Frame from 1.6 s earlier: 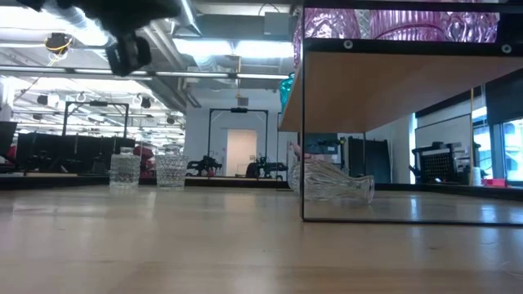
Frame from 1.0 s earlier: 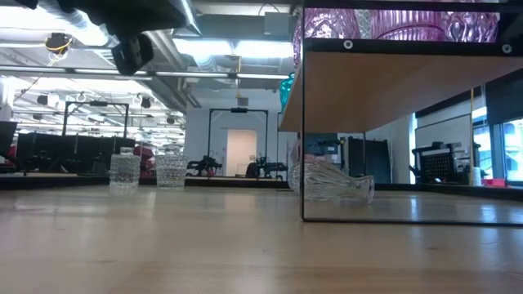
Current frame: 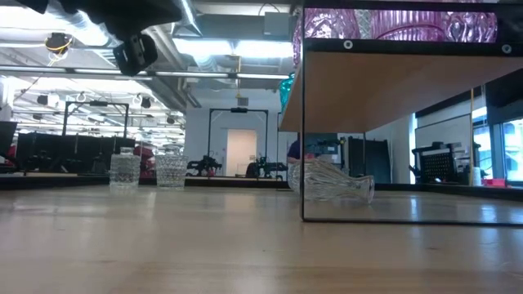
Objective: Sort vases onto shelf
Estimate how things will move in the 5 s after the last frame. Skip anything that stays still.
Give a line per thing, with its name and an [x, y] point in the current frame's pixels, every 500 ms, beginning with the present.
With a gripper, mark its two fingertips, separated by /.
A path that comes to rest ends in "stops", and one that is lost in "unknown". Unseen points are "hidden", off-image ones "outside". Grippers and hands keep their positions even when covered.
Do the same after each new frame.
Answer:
clear teardrop glass vase: [328, 180] [328, 180] [328, 180] [328, 180] [328, 180] [331, 180] [338, 180] [352, 180] [356, 181] [363, 178] [363, 172]
wooden shelf with black frame: [404, 106] [404, 106] [404, 106] [404, 106] [404, 106] [406, 106] [412, 106] [415, 106] stops
robot's left gripper: [177, 18]/[177, 18] [224, 94]/[224, 94] [262, 146]/[262, 146] [275, 150]/[273, 147] [293, 159]/[296, 153] [303, 165]/[298, 163] [324, 189]/[316, 187] [327, 192]/[322, 188] [333, 179]/[334, 169] [335, 179]/[338, 170] [328, 192]/[331, 187]
robot's right gripper: [502, 97]/[502, 97] outside outside outside outside outside outside outside outside outside outside

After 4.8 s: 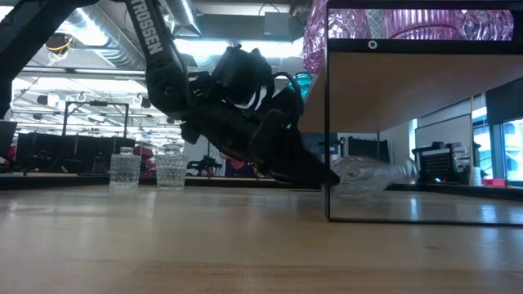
clear teardrop glass vase: [369, 176] [355, 167] [364, 180] [379, 182] [385, 183] stops
robot's left gripper: [331, 188]/[333, 183] [317, 202]/[319, 196] [289, 221]/[289, 215] [258, 198]/[254, 192] [230, 199]/[222, 188] [262, 161]/[256, 149] [265, 161]/[264, 145] [274, 145]/[276, 125] [293, 151]/[296, 137] [305, 171]/[306, 170] [285, 174]/[285, 174]

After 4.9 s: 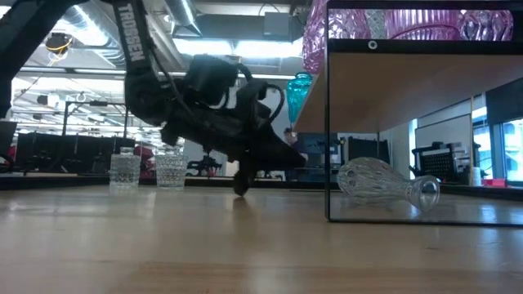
robot's left gripper: [298, 173]/[298, 173] [226, 87]/[226, 87] [202, 15]/[202, 15] outside outside [220, 41]/[220, 41] [203, 62]/[203, 62] [190, 46]/[190, 46] [191, 43]/[191, 43] [191, 43]/[191, 43] [187, 64]/[187, 64]

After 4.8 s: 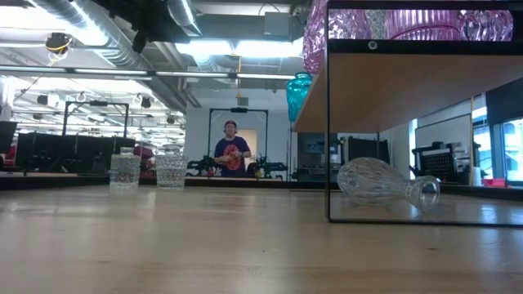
squat clear textured vase: [171, 168] [171, 168] [171, 168] [171, 168] [171, 168] [166, 168] [191, 123] [238, 49] [268, 34] [294, 34] [299, 28]
robot's left gripper: [191, 44]/[191, 44] [193, 102]/[194, 100] [188, 109]/[191, 106] [174, 138]/[179, 137] [172, 151]/[177, 152] [166, 153]/[167, 152] [178, 115]/[178, 114] [230, 21]/[230, 18] [259, 34]/[258, 31] [284, 22]/[284, 19] [287, 12]/[285, 9]

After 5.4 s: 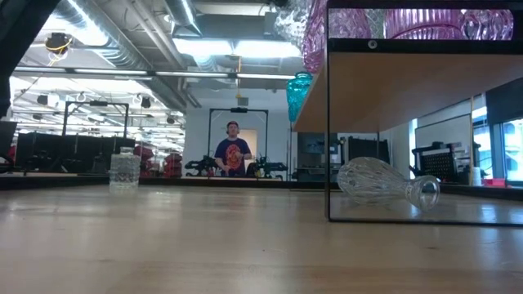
squat clear textured vase: [300, 22] [309, 2] hidden hidden hidden hidden hidden hidden hidden hidden hidden
robot's left gripper: [284, 3]/[282, 0] outside outside outside outside outside outside outside outside stops
robot's right gripper: outside outside outside/[295, 5] outside/[297, 2] outside outside [410, 25]/[427, 44] [413, 69]/[433, 82] [404, 68]/[422, 79] [389, 67]/[407, 77] [379, 69]/[395, 78]

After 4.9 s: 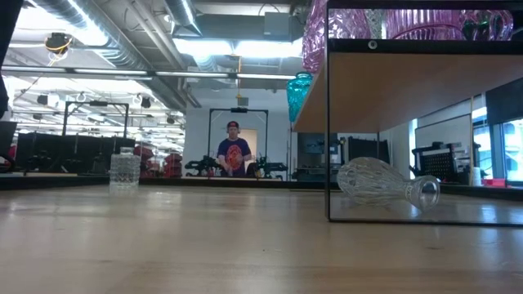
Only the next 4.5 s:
robot's right gripper: [379, 70]/[395, 78] [375, 65]/[390, 76] [372, 72]/[388, 83] [370, 63]/[389, 77] [375, 27]/[393, 44] [427, 18]/[434, 40] [424, 43]/[425, 44] [409, 55]/[409, 55] [408, 38]/[408, 38] [513, 20]/[513, 20]

